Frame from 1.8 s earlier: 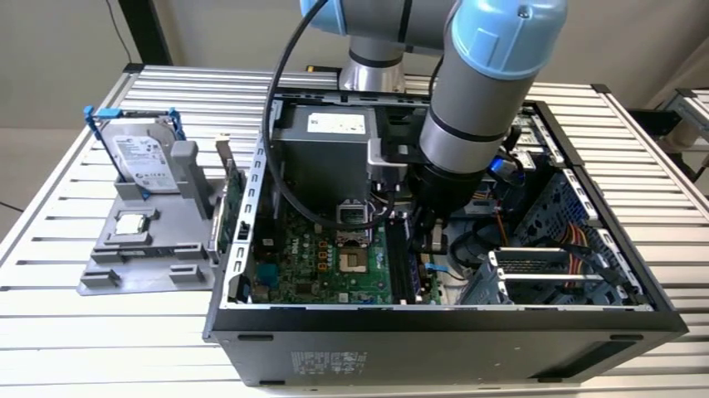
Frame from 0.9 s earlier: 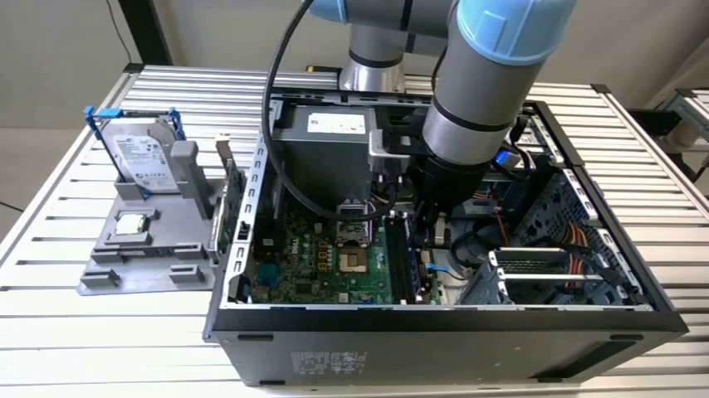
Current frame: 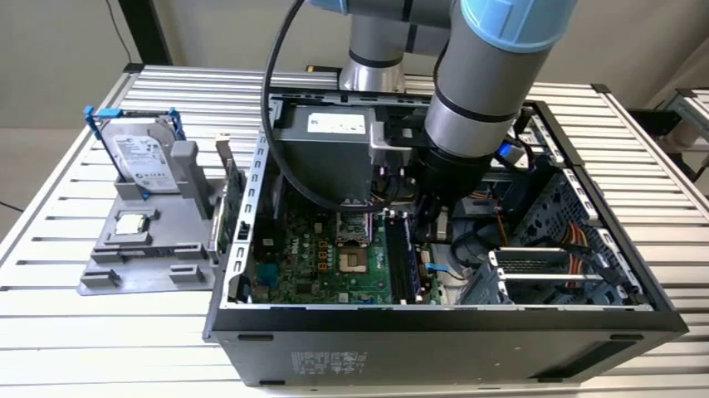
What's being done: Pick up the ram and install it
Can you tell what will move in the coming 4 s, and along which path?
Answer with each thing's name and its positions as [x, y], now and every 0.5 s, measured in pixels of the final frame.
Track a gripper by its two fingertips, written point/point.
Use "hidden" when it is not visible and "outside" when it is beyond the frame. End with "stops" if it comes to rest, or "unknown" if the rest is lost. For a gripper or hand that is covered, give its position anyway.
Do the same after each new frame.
gripper: [417, 240]/[417, 240] [418, 238]/[418, 238] [419, 236]/[419, 236] [419, 234]/[419, 234] [421, 230]/[421, 230] [424, 223]/[424, 223] [427, 215]/[427, 215] [429, 210]/[429, 210] [429, 209]/[429, 209]

